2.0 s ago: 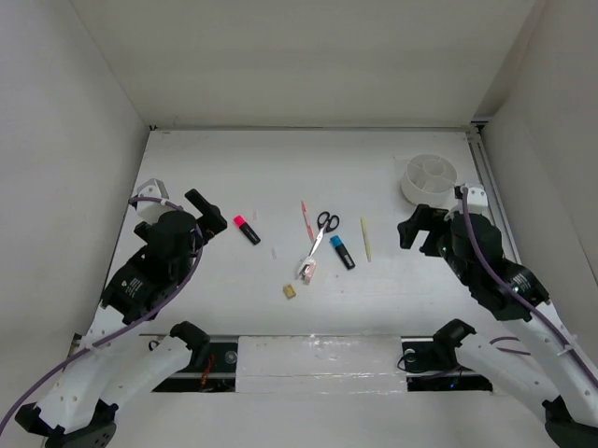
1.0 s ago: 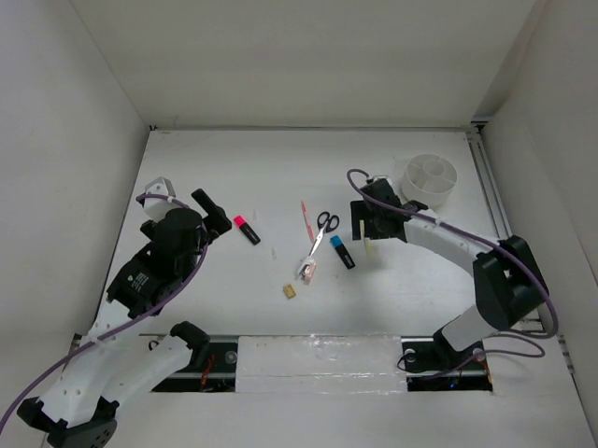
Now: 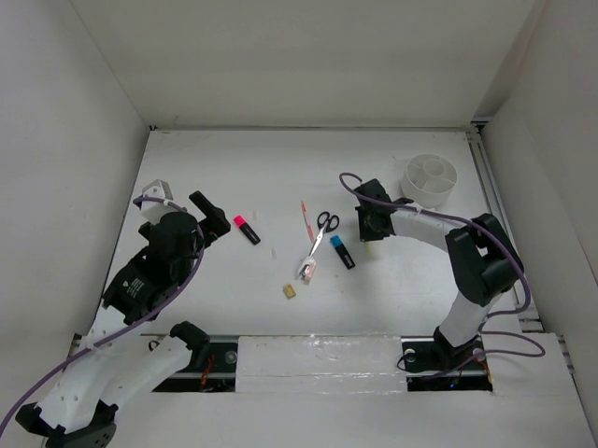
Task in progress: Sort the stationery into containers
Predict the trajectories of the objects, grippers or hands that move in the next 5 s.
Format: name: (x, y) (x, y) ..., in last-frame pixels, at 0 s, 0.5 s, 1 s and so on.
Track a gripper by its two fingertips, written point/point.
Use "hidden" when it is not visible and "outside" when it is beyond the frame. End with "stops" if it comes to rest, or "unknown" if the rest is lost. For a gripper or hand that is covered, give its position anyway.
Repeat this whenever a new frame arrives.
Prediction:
thin yellow highlighter pen: (366, 238) (363, 224) (365, 232) (365, 239) (364, 238) (366, 236) (356, 249) (317, 270) (302, 266) (300, 256) (299, 251)
clear pen cap: (274, 252) (274, 252) (274, 252) hidden hidden hidden hidden hidden (291, 201) stops
robot's left gripper: (188, 229)/(222, 210) (222, 230)/(254, 213) (260, 254)/(286, 242) (268, 253)/(283, 245) (270, 253)/(280, 249) (276, 250)/(278, 249) (287, 239)/(289, 239) (287, 199)/(289, 198) (289, 200)/(290, 200) stops
robot's right gripper: (366, 239)/(366, 239) (365, 225)/(365, 225) (366, 232)/(366, 232) (366, 239)/(366, 239) (364, 238)/(364, 238) (366, 236)/(366, 236) (357, 248)/(357, 248) (316, 269)/(316, 269) (300, 268)/(300, 268) (298, 257)/(298, 257) (298, 252)/(298, 252)

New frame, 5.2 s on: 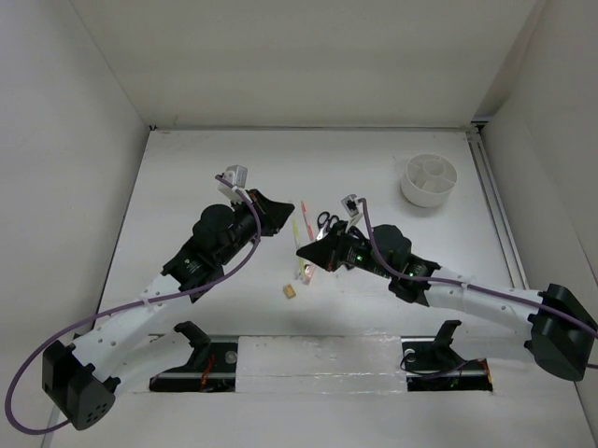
thin yellow highlighter pen: (298, 249) (298, 248) (297, 246) (297, 246) (297, 246) (296, 245) (295, 244) (299, 243) (300, 238) (298, 231) (296, 229)
robot's right gripper: (297, 251)/(297, 251) (296, 250)/(296, 250) (296, 249)/(296, 249) (296, 249)/(296, 249) (297, 249)/(297, 249) (295, 246)/(295, 246) (295, 243)/(295, 243) (299, 241)/(299, 241) (301, 240)/(301, 240) (298, 230)/(298, 230) (296, 228)/(296, 228)

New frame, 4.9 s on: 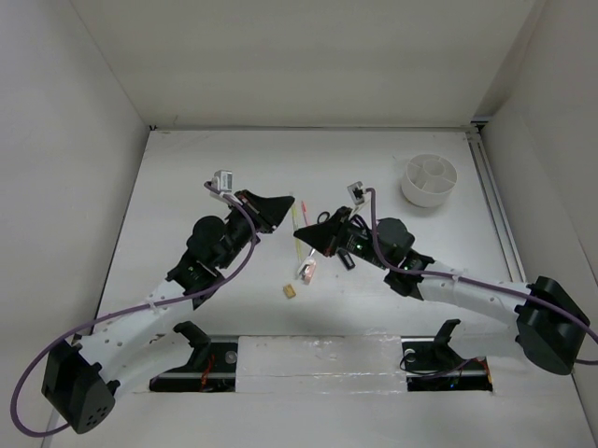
thin yellow highlighter pen: (296, 230) (295, 227) (291, 226) (292, 226) (292, 223) (295, 206) (376, 147) (418, 136) (416, 149) (417, 164) (413, 170)
clear pen cap: (292, 197) (289, 194) (291, 194) (292, 194) (291, 192) (295, 177) (380, 121) (419, 110) (416, 125) (414, 143) (409, 156)
robot's left gripper: (291, 198)/(292, 198) (287, 195)/(288, 195) (290, 196)/(291, 196) (290, 195)/(291, 195) (288, 194)/(289, 194) (277, 194)/(301, 194) (245, 210)/(275, 202) (212, 226)/(246, 220) (216, 227)/(250, 223) stops
robot's right gripper: (296, 229)/(296, 229) (293, 225)/(293, 225) (290, 226)/(290, 226) (293, 224)/(293, 224) (292, 224)/(292, 224) (296, 208)/(296, 208) (377, 149)/(377, 149) (425, 132)/(425, 132) (415, 153)/(415, 153) (418, 166)/(418, 166) (411, 170)/(421, 168)

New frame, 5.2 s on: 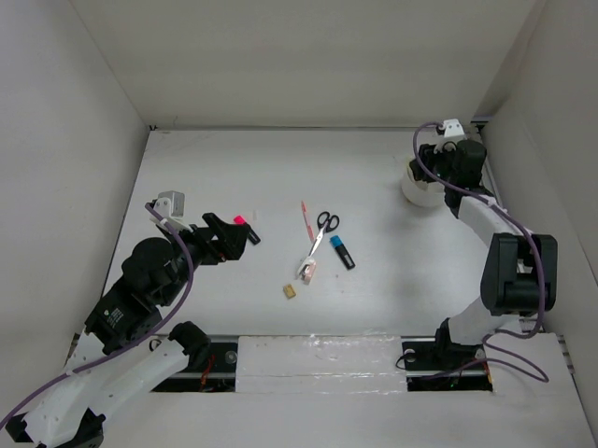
thin orange-red highlighter pen: (307, 221) (307, 221) (307, 221) (307, 221) (307, 221) (315, 219) (335, 217) (341, 221) (340, 223) (340, 223) (337, 229)
robot's left gripper: (216, 227)/(249, 225) (208, 231)/(242, 220) (200, 234)/(233, 218) (201, 234)/(235, 218) (200, 234)/(234, 218) (234, 218)/(268, 204) (250, 191)/(279, 183) (250, 208)/(268, 204) (251, 217)/(266, 214) (253, 215)/(261, 214) (257, 214)/(258, 214)
robot's right gripper: (409, 163)/(423, 160) (320, 193)/(349, 185) (297, 222)/(314, 217) (301, 227)/(313, 224) (309, 226)/(309, 226) (318, 222)/(318, 222) (338, 225)/(338, 225) (343, 230)/(343, 230) stops

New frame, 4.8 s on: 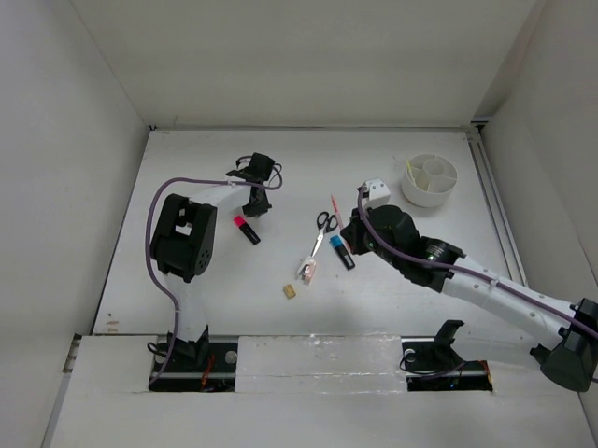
thin orange-red highlighter pen: (340, 223) (332, 240) (298, 249) (297, 239) (297, 229) (295, 226) (295, 223) stops
clear pinkish pen cap: (255, 215) (261, 214) (285, 177) (289, 185) (290, 185) (289, 184) (288, 182) (287, 181) (287, 182) stops
robot's left gripper: (255, 214)/(257, 214) (267, 211)/(268, 211) (284, 176)/(285, 175) (288, 185)/(289, 185) (289, 184)/(290, 184) (288, 184)/(289, 183) (287, 182)/(288, 181) (287, 181)/(288, 180) (287, 183)/(289, 183) (284, 180)/(285, 180) (281, 178)/(283, 178)
robot's right gripper: (343, 230)/(343, 230) (334, 245)/(334, 245) (300, 255)/(300, 255) (300, 242)/(300, 242) (297, 235)/(297, 235) (296, 232)/(296, 232) stops

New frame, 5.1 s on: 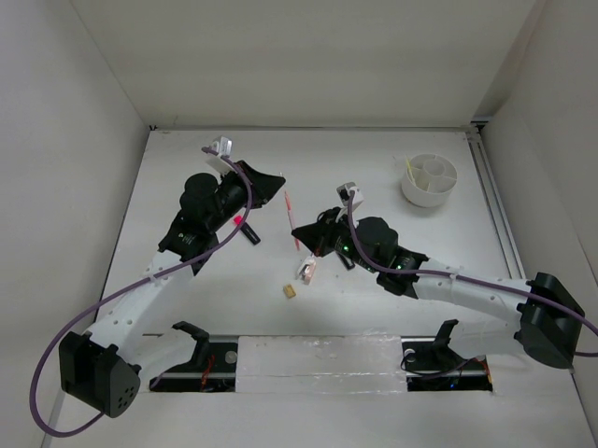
thin orange-red highlighter pen: (292, 220) (290, 219) (290, 218) (289, 216) (283, 210) (279, 204) (274, 198) (278, 191) (318, 170) (398, 143) (419, 147)
clear pinkish pen cap: (282, 178) (282, 180) (283, 183) (284, 186) (280, 181) (274, 175) (269, 170) (275, 164) (315, 146) (395, 116) (416, 121)
robot's left gripper: (281, 178)/(282, 178) (282, 180)/(283, 180) (282, 182)/(283, 182) (283, 187)/(284, 187) (279, 182)/(281, 182) (275, 176)/(276, 176) (268, 172)/(269, 172) (264, 171)/(281, 168) (238, 182)/(264, 170) (220, 214)/(253, 205) (221, 218)/(255, 212)
robot's right gripper: (293, 230)/(293, 230) (293, 228)/(293, 228) (291, 227)/(291, 227) (291, 224)/(291, 224) (285, 216)/(285, 216) (281, 209)/(281, 209) (276, 205)/(276, 205) (272, 205)/(272, 205) (314, 183)/(314, 183) (400, 148)/(400, 148) (419, 155)/(419, 155)

